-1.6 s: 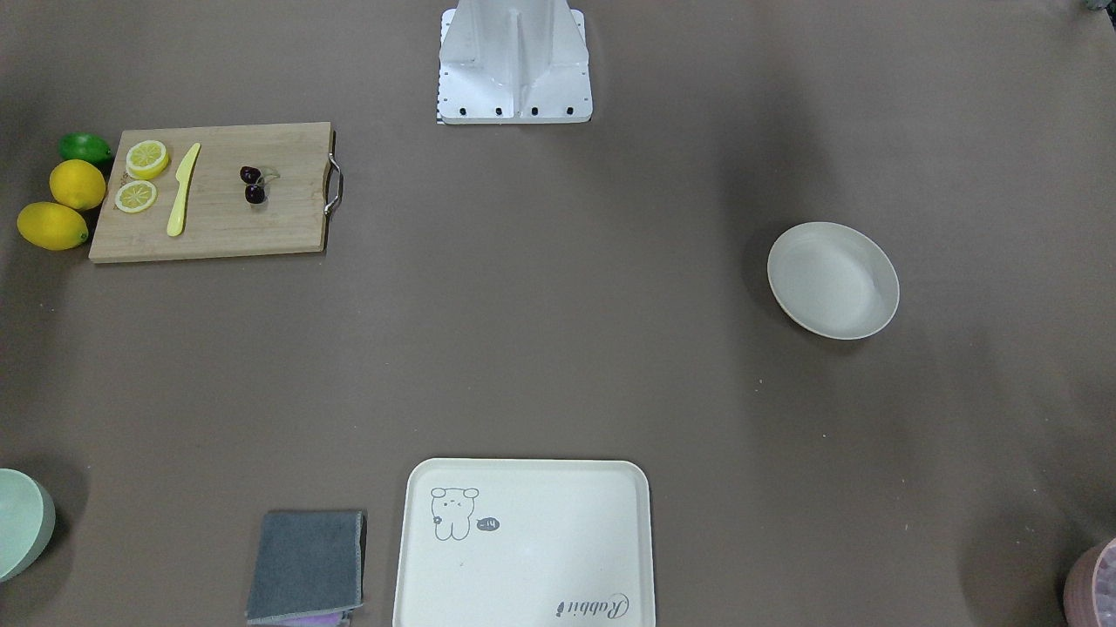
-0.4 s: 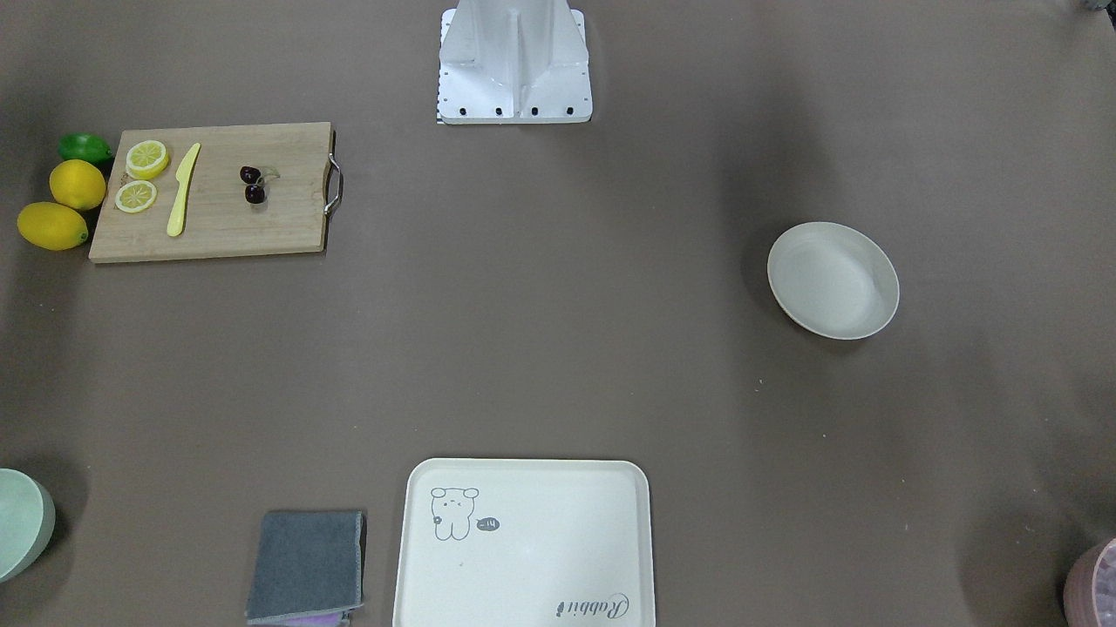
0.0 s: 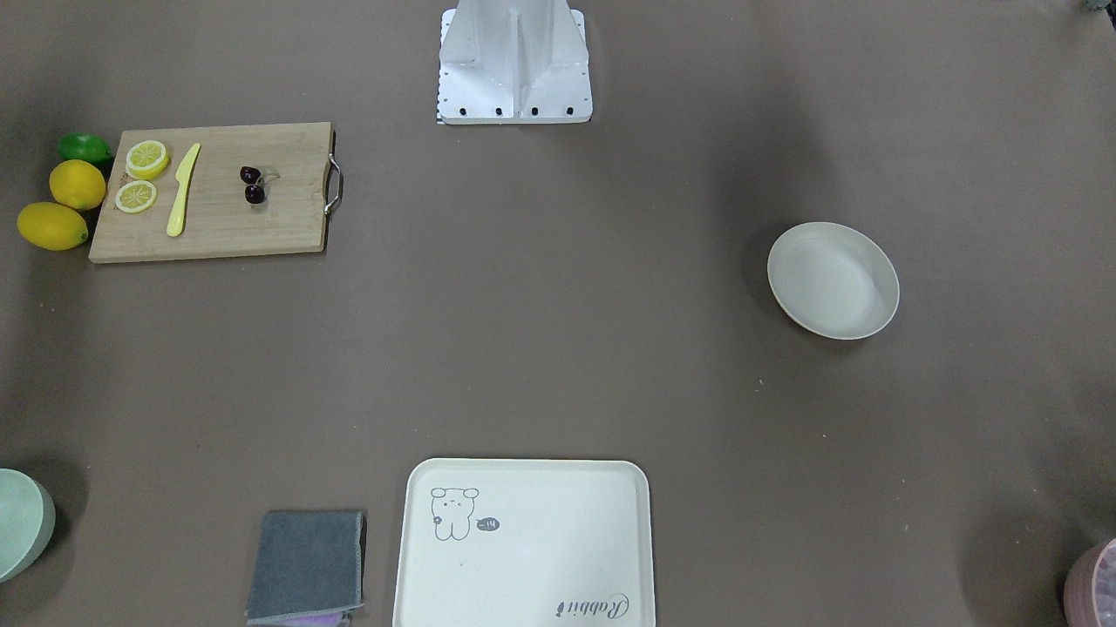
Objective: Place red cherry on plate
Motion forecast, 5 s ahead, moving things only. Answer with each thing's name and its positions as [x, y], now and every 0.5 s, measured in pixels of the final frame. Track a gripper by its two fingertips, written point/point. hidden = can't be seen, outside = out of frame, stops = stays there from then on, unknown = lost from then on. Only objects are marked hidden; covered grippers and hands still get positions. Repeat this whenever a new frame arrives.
round white plate: [834, 280] [834, 280] [834, 280] [834, 280] [834, 280] [834, 280] [825, 279] [810, 276] [755, 277] [675, 285] [603, 295]
robot's left gripper: outside outside outside [1083, 234]/[1025, 216] [991, 261]/[945, 248] [919, 288]/[881, 280] [885, 289]/[875, 286] [874, 283]/[872, 283] [812, 279]/[810, 279] [703, 294]/[701, 294] [607, 293]/[605, 293]

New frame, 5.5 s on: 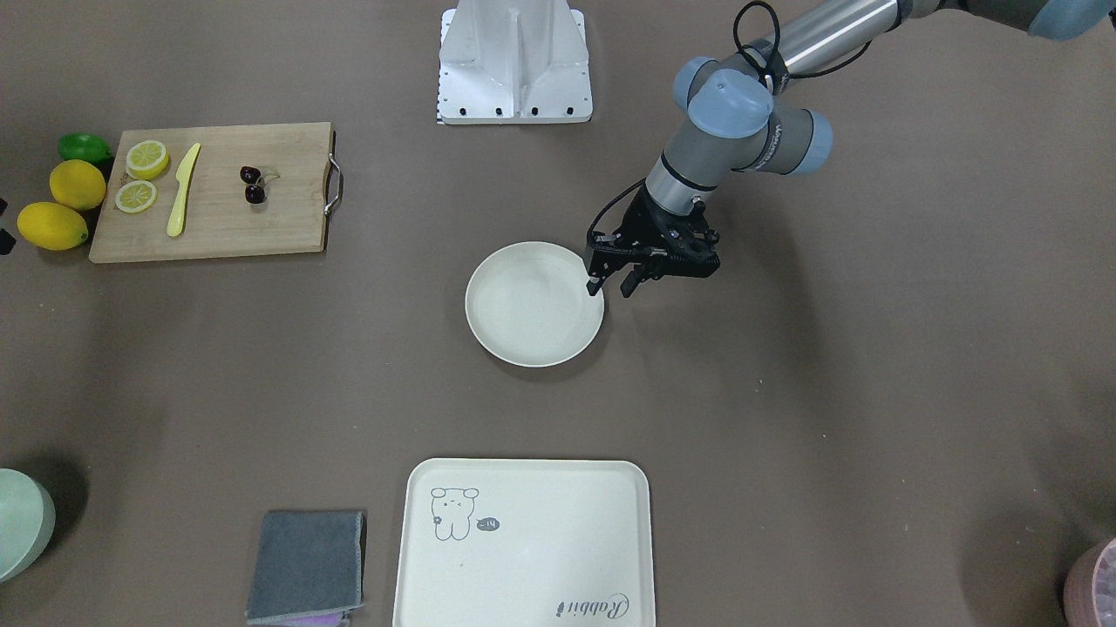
robot's left gripper: [618, 292]/[593, 291] [759, 267]/[697, 267] [1017, 252]/[936, 244] [1114, 227]/[1038, 224] outside/[1042, 224] outside/[1042, 224] outside/[1043, 230] stops
robot's right gripper: [10, 248]/outside [98, 225]/[28, 229] [190, 197]/[127, 200] [254, 186]/[194, 189] [274, 187]/[222, 188] [277, 198]/[238, 198] [267, 199]/[252, 199] [292, 200]/[277, 200] [354, 219]/[339, 219] [438, 268]/[423, 268] [510, 301]/[494, 300]

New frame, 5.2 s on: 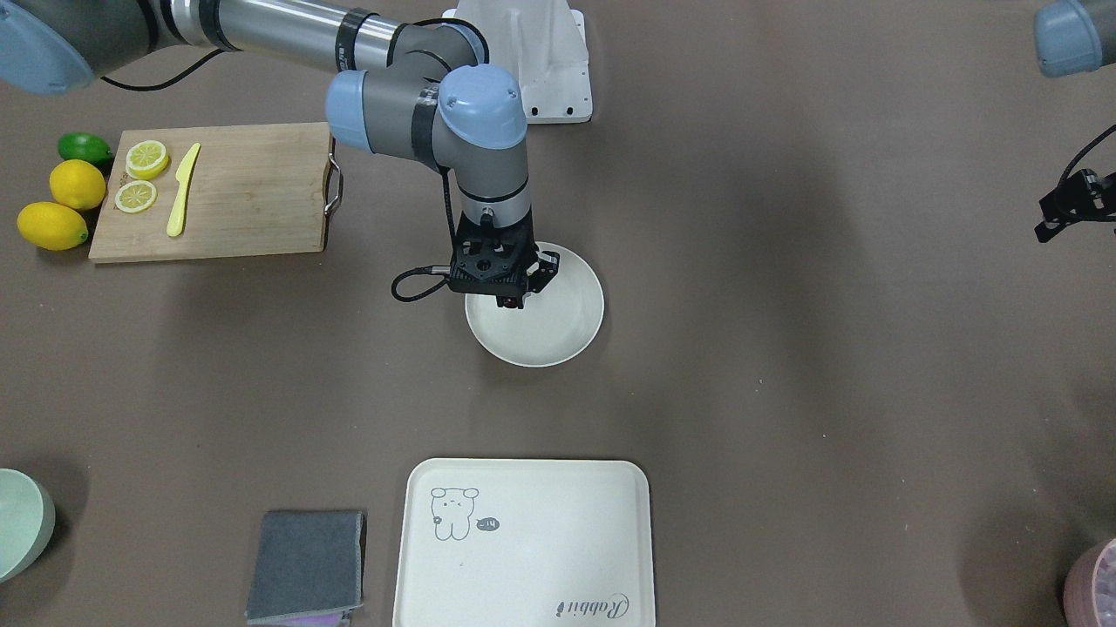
robot's left gripper: [1114, 240]/[1042, 237] [1114, 241]/[1043, 239] outside/[1072, 229] outside outside stops
robot's right gripper: [523, 306]/[507, 305] [543, 311]/[501, 307] [506, 300]/[438, 301] [290, 306]/[209, 320] outside outside outside outside outside stops

